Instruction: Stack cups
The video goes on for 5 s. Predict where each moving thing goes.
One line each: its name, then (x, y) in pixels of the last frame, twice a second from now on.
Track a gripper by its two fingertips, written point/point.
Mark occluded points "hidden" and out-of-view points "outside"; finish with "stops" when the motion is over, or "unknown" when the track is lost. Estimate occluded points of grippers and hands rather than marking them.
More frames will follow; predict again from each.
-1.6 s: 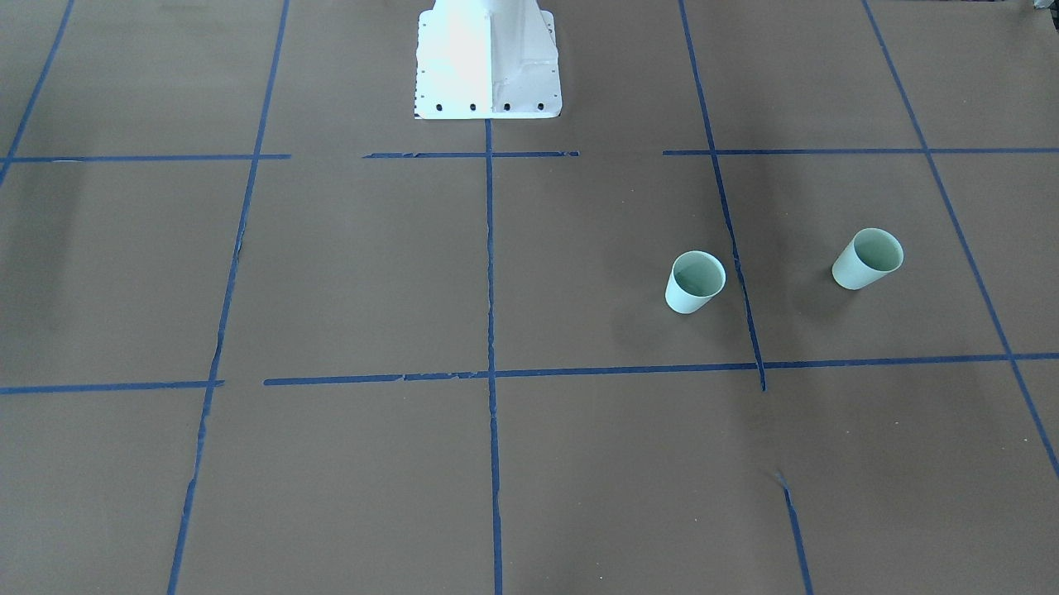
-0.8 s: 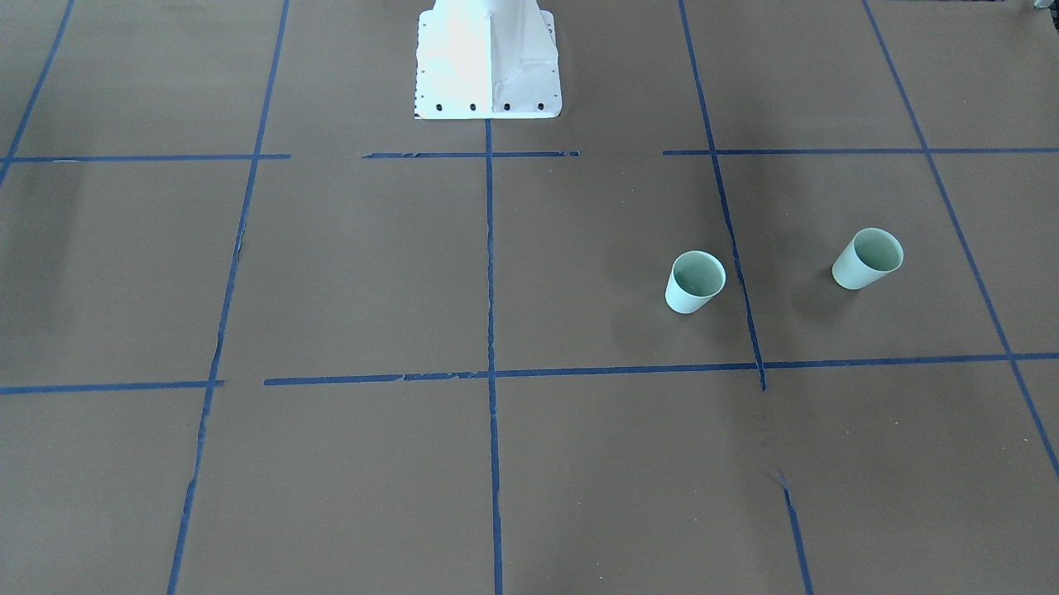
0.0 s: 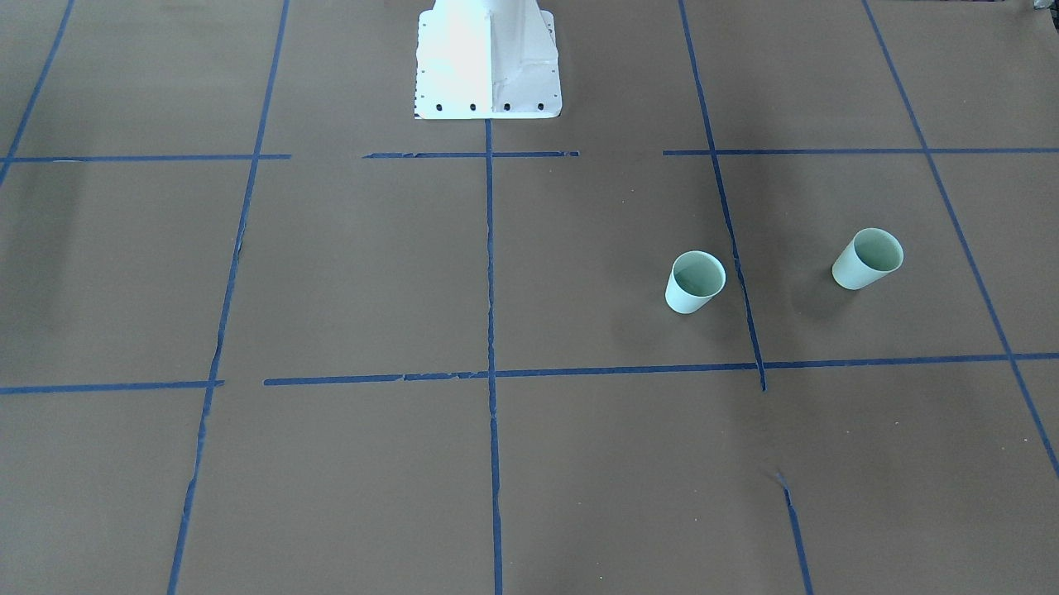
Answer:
mint green cup: (867, 259) (867, 259) (867, 259) (867, 259) (867, 259) (867, 259) (858, 255) (847, 249) (769, 259) (735, 259) (716, 256)
robot's left gripper: outside outside (1014, 232)/(959, 236) (957, 236)/(904, 243) (933, 244)/(882, 252) (914, 248)/(867, 255) (895, 252)/(875, 255) (867, 240)/(866, 241) (793, 251)/(791, 252) (731, 239)/(730, 240) (733, 244)/(732, 245)

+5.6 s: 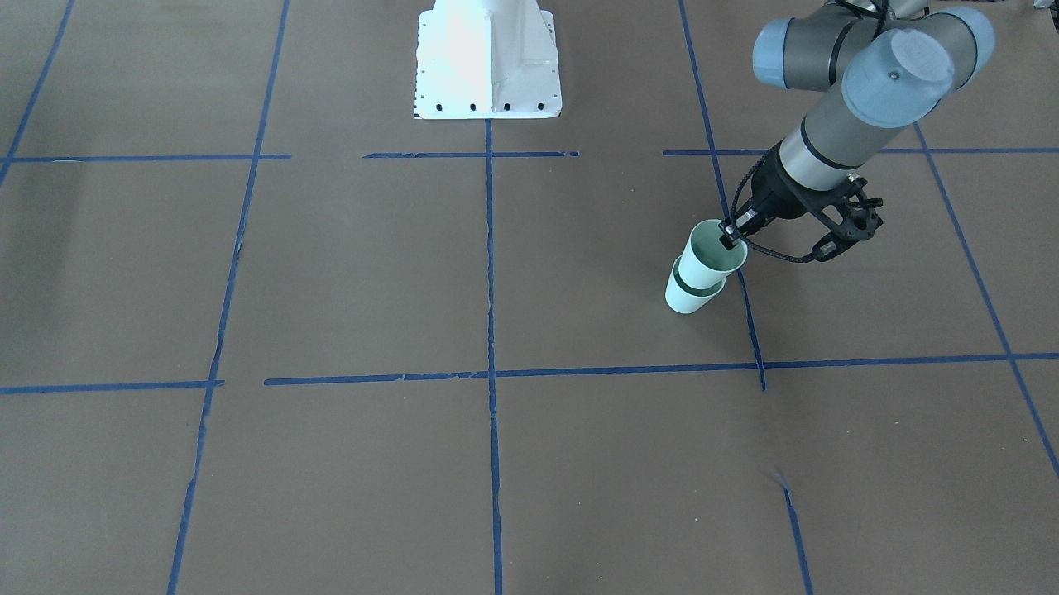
mint green cup: (712, 258) (707, 264) (703, 271) stops
robot's left gripper: (728, 243)/(726, 244) (733, 240)/(721, 247) (760, 229)/(736, 242) (919, 213)/(890, 221) outside/(1048, 194) outside outside outside outside outside outside

